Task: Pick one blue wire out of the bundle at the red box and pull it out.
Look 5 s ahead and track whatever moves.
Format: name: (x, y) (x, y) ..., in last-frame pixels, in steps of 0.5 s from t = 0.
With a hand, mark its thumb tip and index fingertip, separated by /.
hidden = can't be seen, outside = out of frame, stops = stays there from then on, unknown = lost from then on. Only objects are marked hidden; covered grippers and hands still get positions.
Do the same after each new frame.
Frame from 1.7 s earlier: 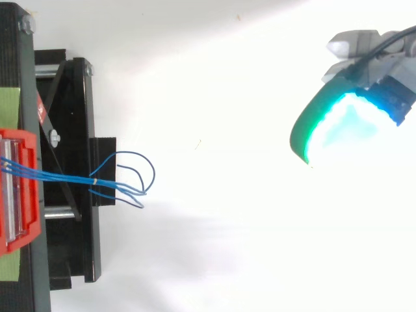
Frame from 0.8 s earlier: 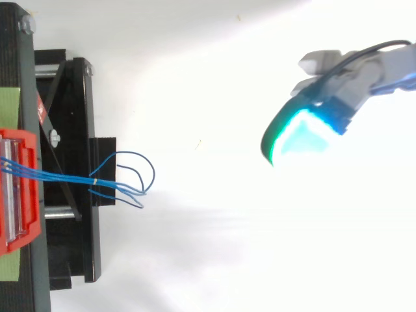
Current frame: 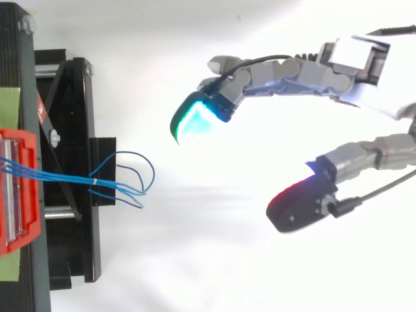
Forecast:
blue wire: (91, 179) (91, 179) (91, 179) (91, 179) (94, 184) (95, 187) (96, 190) (96, 192) (96, 196) (95, 211) (95, 211)
blue wire: (101, 181) (101, 181) (101, 181) (101, 181) (105, 187) (106, 191) (106, 194) (106, 196) (106, 200) (104, 216) (103, 215)
blue wire: (90, 182) (90, 182) (90, 182) (90, 182) (92, 185) (93, 188) (94, 191) (95, 193) (95, 197) (93, 212) (93, 213)
five-fingered robot hand: (268, 205)/(183, 146) (230, 172)/(160, 138) (182, 173)/(127, 149) (127, 196)/(88, 172) (111, 225)/(81, 196) (101, 222)/(78, 202) (93, 213)/(75, 204) (88, 205)/(69, 207) (88, 211)/(70, 213) (91, 233)/(72, 228) (92, 234)/(74, 231)

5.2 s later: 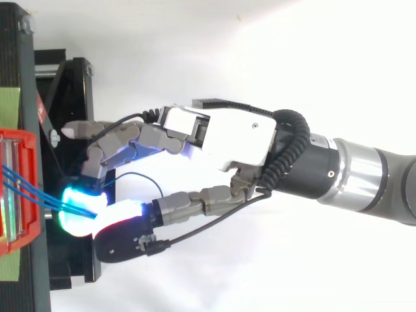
blue wire: (96, 213) (95, 235) (103, 221) (116, 203) (122, 190) (119, 182) (126, 186) (124, 184) (126, 180) (126, 179) (128, 184)
blue wire: (104, 217) (102, 243) (110, 228) (124, 213) (131, 201) (128, 192) (133, 194) (132, 192) (133, 184) (133, 183) (135, 188)
blue wire: (94, 214) (93, 239) (100, 224) (113, 208) (120, 198) (118, 189) (123, 190) (122, 188) (123, 182) (124, 181) (125, 186)
five-fingered robot hand: (92, 235)/(75, 234) (106, 261)/(90, 261) (116, 250)/(104, 248) (149, 239)/(137, 235) (162, 222)/(155, 220) (161, 207)/(152, 212) (163, 211)/(156, 212) (163, 208)/(157, 209) (162, 199)/(157, 198) (163, 198)/(156, 196) (165, 204)/(157, 200)

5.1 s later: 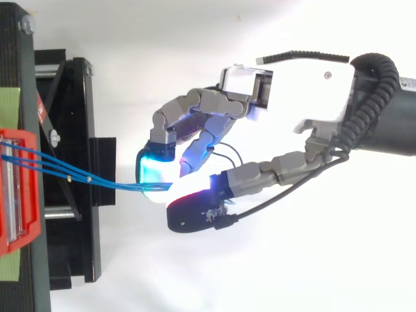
blue wire: (128, 185) (128, 185) (128, 181) (127, 162) (130, 173) (129, 163) (128, 156) (127, 158) (126, 153) (127, 147) (130, 155)
blue wire: (135, 189) (135, 191) (135, 188) (133, 186) (135, 205) (134, 191) (133, 179) (131, 181) (131, 176) (131, 171) (134, 181)
blue wire: (125, 187) (125, 188) (125, 185) (125, 170) (125, 194) (125, 180) (125, 170) (123, 172) (123, 167) (123, 162) (126, 173)
five-fingered robot hand: (165, 205)/(157, 201) (163, 204)/(155, 203) (161, 201)/(154, 201) (155, 181)/(157, 196) (161, 203)/(155, 201) (159, 201)/(157, 197) (157, 198)/(157, 194) (158, 191)/(152, 191) (156, 182)/(150, 185) (152, 173)/(152, 180) (158, 188)/(150, 186)

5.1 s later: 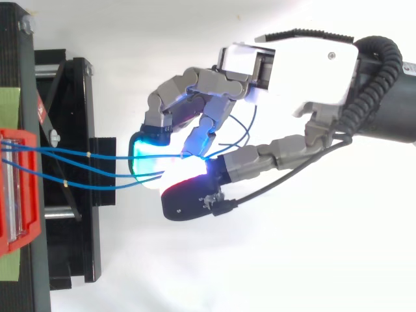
blue wire: (131, 157) (128, 148) (129, 154) (127, 154) (131, 152) (129, 153) (133, 149) (136, 144) (138, 137) (139, 125) (140, 117)
blue wire: (135, 184) (131, 172) (132, 175) (130, 177) (133, 166) (130, 179) (134, 171) (139, 163) (141, 154) (142, 144) (142, 136)
blue wire: (126, 176) (124, 162) (124, 167) (124, 169) (127, 158) (125, 169) (129, 161) (132, 152) (135, 144) (135, 138) (136, 133)
five-fingered robot hand: (160, 192)/(150, 188) (156, 190)/(150, 181) (158, 190)/(146, 185) (164, 200)/(144, 186) (154, 189)/(152, 180) (162, 194)/(145, 187) (161, 185)/(148, 178) (161, 175)/(151, 170) (161, 164)/(152, 159) (162, 149)/(152, 143) (164, 138)/(151, 130)

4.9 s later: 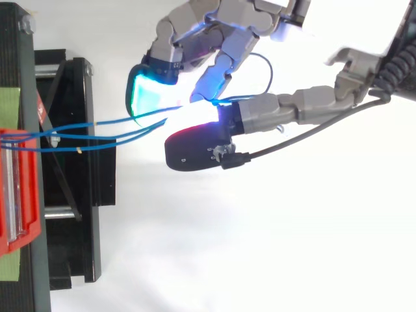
blue wire: (140, 116) (140, 120) (140, 123) (140, 127) (140, 131) (140, 136) (140, 142) (145, 153) (144, 162) (142, 164) (139, 166)
blue wire: (142, 135) (143, 137) (143, 139) (143, 143) (142, 149) (142, 153) (142, 157) (145, 170) (141, 171) (140, 174) (141, 177)
blue wire: (136, 133) (136, 134) (137, 135) (137, 138) (137, 145) (137, 149) (137, 153) (140, 164) (139, 165) (119, 178) (94, 194)
five-fingered robot hand: (164, 137)/(151, 130) (163, 140)/(152, 132) (162, 144)/(153, 134) (162, 147)/(153, 137) (164, 151)/(153, 140) (163, 156)/(152, 146) (163, 161)/(150, 152) (169, 171)/(158, 169) (174, 181)/(153, 170) (174, 180)/(155, 172) (171, 176)/(160, 173)

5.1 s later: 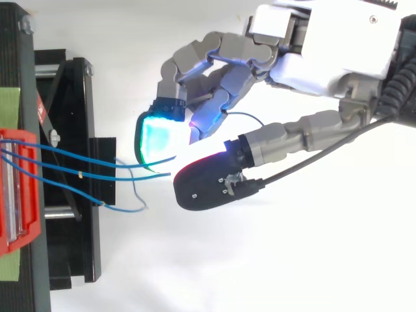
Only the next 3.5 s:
blue wire: (138, 166) (139, 168) (142, 160) (146, 140) (150, 123) stops
blue wire: (141, 178) (142, 178) (137, 184) (120, 201) (107, 215) (107, 217) (102, 223) (104, 221)
blue wire: (89, 198) (85, 197) (82, 198) (81, 201) (80, 204) stops
five-fingered robot hand: (171, 175)/(161, 174) (172, 172)/(164, 172) (181, 161)/(173, 162) (201, 138)/(191, 137) (216, 119)/(205, 117) stops

